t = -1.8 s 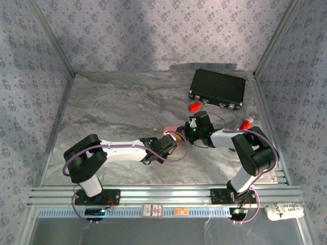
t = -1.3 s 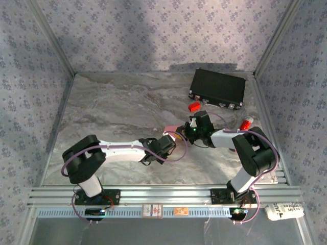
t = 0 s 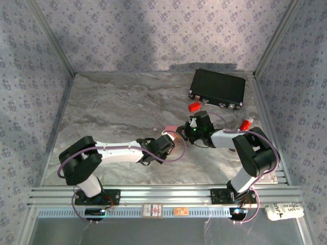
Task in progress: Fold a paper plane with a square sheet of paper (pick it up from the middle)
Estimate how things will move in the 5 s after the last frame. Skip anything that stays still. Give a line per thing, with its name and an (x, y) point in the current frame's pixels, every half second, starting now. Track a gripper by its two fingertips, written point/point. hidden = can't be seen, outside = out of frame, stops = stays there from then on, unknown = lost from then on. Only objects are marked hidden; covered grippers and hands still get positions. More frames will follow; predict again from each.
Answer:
robot's left gripper: (160, 150)/(163, 152) (160, 150)/(163, 152) (160, 150)/(162, 151) (160, 150)/(162, 151) (161, 150)/(161, 150) (164, 150)/(164, 150) (166, 152)/(166, 152) stops
robot's right gripper: (174, 133)/(175, 133) (174, 133)/(175, 133) (174, 133)/(175, 133) (174, 133)/(175, 133) (175, 133)/(175, 133) (177, 131)/(180, 135) (179, 131)/(182, 135) (179, 132)/(183, 136) (180, 134)/(183, 137) (176, 137)/(178, 139) (168, 136)/(170, 137)

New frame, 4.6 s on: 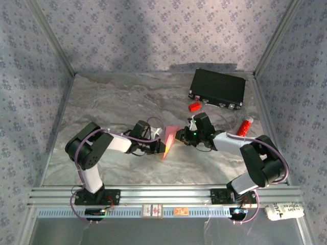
robot's right gripper: (175, 137)/(176, 139) (166, 136)/(168, 136) (168, 136)/(170, 136) (168, 138)/(169, 139) (167, 138)/(168, 138) (166, 138)/(168, 139) (165, 137)/(166, 138) (166, 139)/(167, 140) stops

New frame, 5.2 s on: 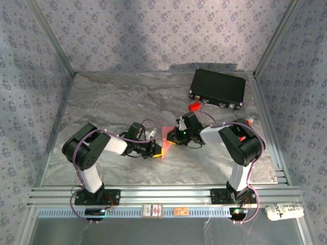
robot's left gripper: (164, 154)/(164, 154) (164, 155)/(164, 155) (164, 155)/(164, 155) (164, 156)/(164, 156) (163, 159)/(163, 159) (163, 159)/(163, 159) (163, 160)/(163, 160) (159, 161)/(159, 161) (167, 148)/(167, 147) (171, 148)/(171, 148) (168, 153)/(168, 153)

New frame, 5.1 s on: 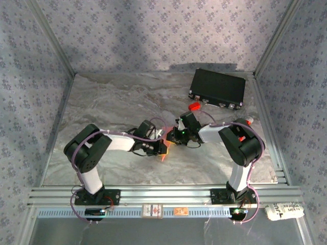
robot's left gripper: (167, 153)/(168, 153) (164, 157)/(164, 157) (166, 153)/(166, 153) (166, 157)/(166, 157) (164, 161)/(164, 161) (164, 154)/(164, 154) (167, 147)/(168, 147) (166, 148)/(167, 148) (164, 151)/(164, 151) stops
robot's right gripper: (167, 140)/(168, 141) (167, 140)/(168, 141) (167, 140)/(168, 141) (167, 140)/(168, 141) (167, 140)/(168, 141) (167, 140)/(168, 141) (167, 140)/(168, 141) (166, 139)/(168, 140) (172, 133)/(174, 134) (166, 140)/(167, 140) (170, 137)/(172, 137)

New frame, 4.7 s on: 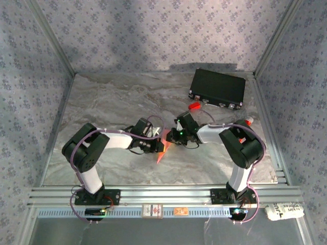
robot's left gripper: (164, 151)/(164, 151) (164, 151)/(164, 151) (164, 151)/(164, 151) (164, 151)/(164, 151) (164, 151)/(164, 151) (164, 151)/(164, 151) (163, 152)/(163, 152) (162, 156)/(162, 156) (160, 159)/(160, 159) (160, 154)/(160, 154) (159, 157)/(159, 157)
robot's right gripper: (167, 140)/(169, 140) (172, 135)/(174, 136) (180, 130)/(181, 131) (174, 127)/(176, 128) (176, 130)/(177, 131) (176, 126)/(178, 127) (168, 142)/(168, 142) stops

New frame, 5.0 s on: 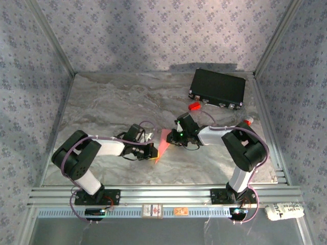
pink folded paper: (164, 142) (164, 142) (165, 142) (165, 142) (166, 141) (166, 141) (166, 141) (166, 141) (162, 138) (158, 135) (154, 132)
robot's left gripper: (159, 157)/(159, 157) (159, 157)/(159, 157) (159, 157)/(159, 157) (159, 157)/(159, 157) (158, 155)/(159, 154) (150, 149)/(155, 147) (153, 150)/(156, 149) (157, 149)/(160, 148) (160, 149)/(163, 148) (163, 150)/(164, 150) (154, 141)/(154, 141)
robot's right gripper: (167, 141)/(168, 141) (162, 148)/(163, 148) (168, 140)/(169, 140) (175, 131)/(176, 131) (177, 127)/(179, 128) (173, 141)/(176, 142) (171, 145)/(173, 146) (169, 144)/(172, 145) (168, 147)/(170, 148) (168, 149)/(171, 150) (174, 144)/(176, 145)

